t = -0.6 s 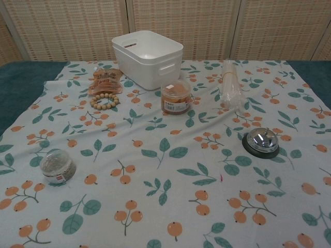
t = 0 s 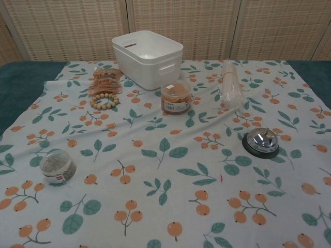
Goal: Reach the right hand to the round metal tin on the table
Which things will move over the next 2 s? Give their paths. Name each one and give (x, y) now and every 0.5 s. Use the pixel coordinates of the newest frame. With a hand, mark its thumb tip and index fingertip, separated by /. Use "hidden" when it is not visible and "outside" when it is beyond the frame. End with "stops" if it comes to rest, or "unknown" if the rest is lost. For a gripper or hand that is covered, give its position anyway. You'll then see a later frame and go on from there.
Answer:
right robot hand: outside (308, 131)/(265, 118) (274, 135)/(237, 125) (265, 135)/(231, 127) (271, 134)/(237, 125)

